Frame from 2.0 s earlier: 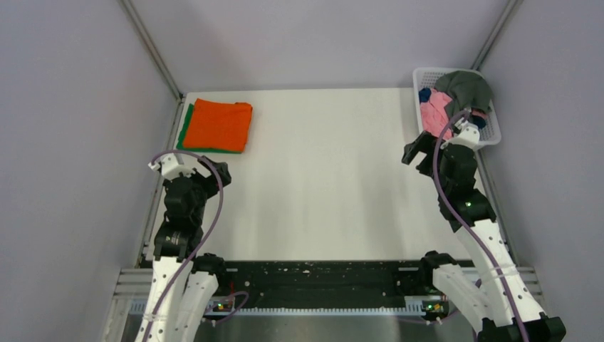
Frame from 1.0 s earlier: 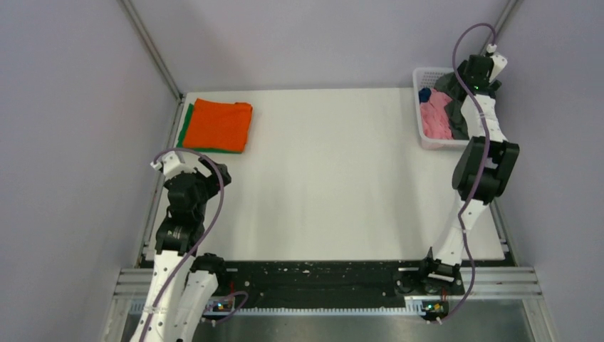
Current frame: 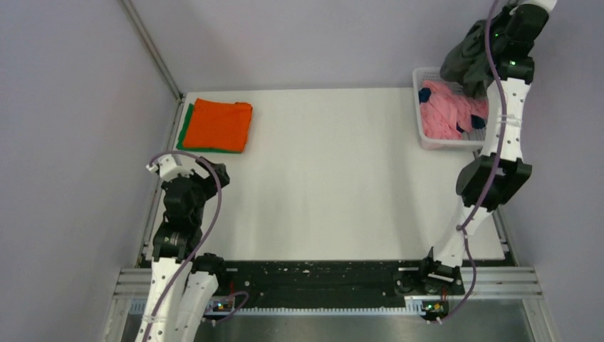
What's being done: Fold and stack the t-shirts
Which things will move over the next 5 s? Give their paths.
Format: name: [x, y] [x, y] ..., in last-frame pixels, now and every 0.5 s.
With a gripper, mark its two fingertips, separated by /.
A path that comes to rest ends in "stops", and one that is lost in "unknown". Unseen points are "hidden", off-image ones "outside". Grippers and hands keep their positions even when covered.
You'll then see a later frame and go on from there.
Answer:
dark grey t-shirt: [472, 59] [374, 75] [330, 169] [311, 208] [311, 208] [318, 196] [323, 167] [325, 195] [326, 205] stops
robot's left gripper: [200, 180]/[222, 165] [208, 177]/[229, 163] [216, 188]/[235, 171] [237, 231]/[256, 214] [258, 236]/[258, 236] [261, 193]/[261, 193] [199, 164]/[199, 164] [240, 168]/[248, 163] [232, 190]/[255, 175] [234, 233]/[255, 218] [244, 211]/[256, 203]
robot's right gripper: [483, 26]/[484, 26] [351, 42]/[352, 41] [361, 143]/[385, 141] [372, 178]/[398, 181] [371, 212]/[389, 216] [384, 184]/[384, 184] [441, 143]/[442, 143] [406, 160]/[410, 160] [398, 174]/[427, 181] [383, 198]/[407, 205] [381, 205]/[403, 212]

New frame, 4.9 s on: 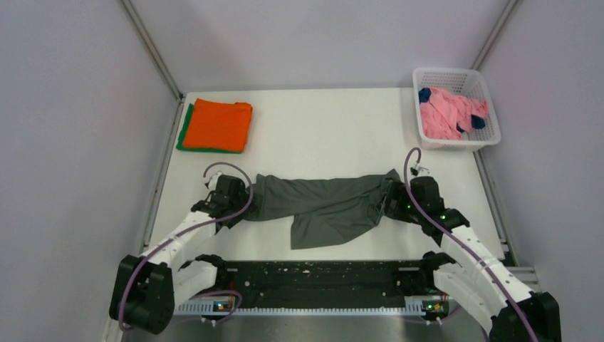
dark grey t-shirt: [327, 205] [328, 205] [330, 206] [329, 187] [328, 192] [325, 203] stops
robot's left gripper: [240, 218]/[256, 206] [254, 205]/[254, 205] [266, 196]/[266, 196] [258, 159]/[258, 159] [192, 154]/[192, 154] [225, 150]/[225, 150] [246, 160]/[250, 158] [251, 192]/[274, 181] [265, 221]/[282, 214] [279, 218]/[282, 217] [281, 208]/[281, 208]
robot's right gripper: [378, 205]/[400, 211] [386, 207]/[407, 214] [398, 208]/[398, 208] [420, 148]/[420, 148] [488, 125]/[488, 126] [435, 144]/[435, 144] [403, 177]/[404, 177] [405, 172]/[405, 172] [404, 178]/[404, 178] stops

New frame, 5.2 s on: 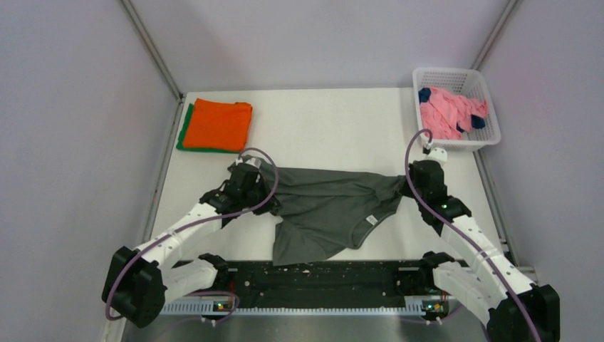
dark grey t-shirt: [323, 207] [353, 180] [331, 185] [354, 204] [330, 205] [330, 203] [330, 201] [330, 191] [330, 171] stops
robot's left gripper: [281, 205]/[281, 205] [258, 141]/[258, 141] [179, 134]/[179, 134] [240, 105]/[240, 105] [249, 138]/[269, 126] [257, 168]/[280, 157] [259, 197]/[282, 188] [254, 175]/[276, 165] [250, 172]/[273, 161] [232, 232]/[249, 218] [243, 210]/[246, 207]
robot's right gripper: [404, 179]/[404, 179] [440, 125]/[440, 125] [560, 131]/[561, 131] [472, 96]/[472, 96] [391, 133]/[411, 139] [380, 147]/[404, 154] [374, 173]/[397, 181] [376, 144]/[398, 153] [376, 132]/[399, 140] [374, 171]/[400, 177] [361, 206]/[386, 207]

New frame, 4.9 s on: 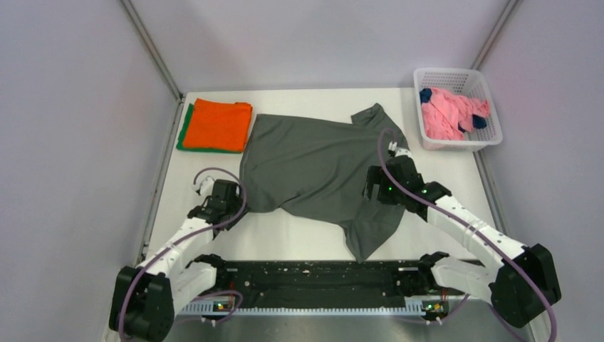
dark grey t-shirt: [330, 171] [330, 171] [330, 171] [329, 178] [329, 183] [329, 184] [329, 184] [329, 184] [329, 183] [328, 162] [346, 169]
robot's left gripper: [236, 219]/[247, 208] [246, 206]/[246, 206] [239, 208]/[239, 208] [231, 210]/[232, 209] [224, 217]/[244, 198] [231, 233]/[244, 220] [241, 228]/[249, 220] [244, 222]/[244, 222] [242, 222]/[242, 222] [219, 145]/[219, 145] [193, 113]/[193, 113]
robot's right gripper: [364, 193]/[389, 196] [351, 236]/[371, 231] [368, 248]/[368, 248] [391, 244]/[391, 244] [375, 246]/[404, 242] [372, 227]/[401, 229] [371, 238]/[399, 242] [373, 252]/[392, 253] [379, 250]/[379, 250] [403, 155]/[404, 155] [490, 108]/[491, 108]

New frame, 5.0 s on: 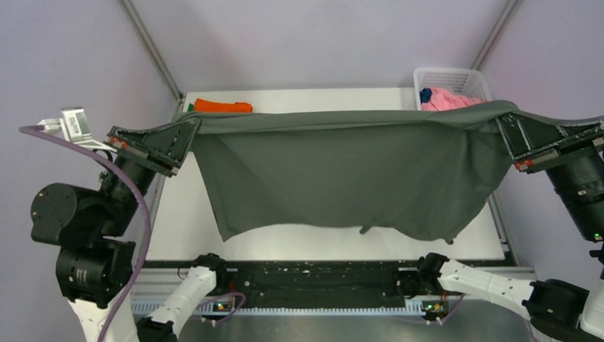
dark grey t-shirt: [347, 170] [330, 197] [333, 198] [329, 182] [329, 182] [329, 182] [329, 181] [329, 180] [329, 180] [329, 169] [329, 169]
robot's left gripper: [196, 113]/[196, 113] [244, 126]/[244, 126] [263, 136]/[263, 136] [262, 109]/[278, 95] [267, 135]/[287, 123] [268, 174]/[289, 164] [267, 174]/[288, 164] [255, 177]/[278, 167] [248, 191]/[271, 181] [244, 194]/[267, 183] [228, 218]/[251, 203]
robot's right gripper: [495, 104]/[495, 104] [415, 121]/[415, 121] [392, 136]/[392, 136] [378, 108]/[397, 113] [360, 123]/[381, 127] [352, 130]/[372, 135] [346, 101]/[365, 105] [365, 136]/[389, 139] [365, 151]/[388, 153] [361, 136]/[384, 137] [348, 184]/[374, 178]

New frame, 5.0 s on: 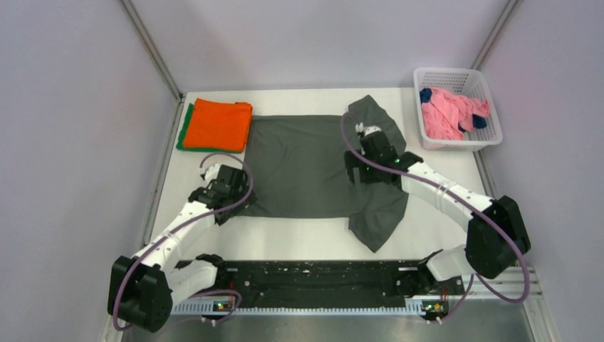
robot's left gripper: [229, 216]/[251, 200] [228, 228]/[249, 212] [228, 228]/[250, 212] [230, 229]/[251, 213] [230, 228]/[252, 212] [232, 228]/[253, 212] [232, 228]/[253, 213] [237, 225]/[252, 215] [247, 212]/[247, 212] [242, 216]/[242, 216] [244, 206]/[244, 206]
robot's right gripper: [349, 180]/[376, 175] [358, 222]/[386, 214] [371, 230]/[400, 225] [351, 231]/[374, 221] [371, 223]/[371, 223] [362, 237]/[362, 237] [347, 238]/[362, 233] [373, 240]/[388, 241] [374, 248]/[380, 249] [381, 246]/[381, 246] [386, 217]/[386, 217]

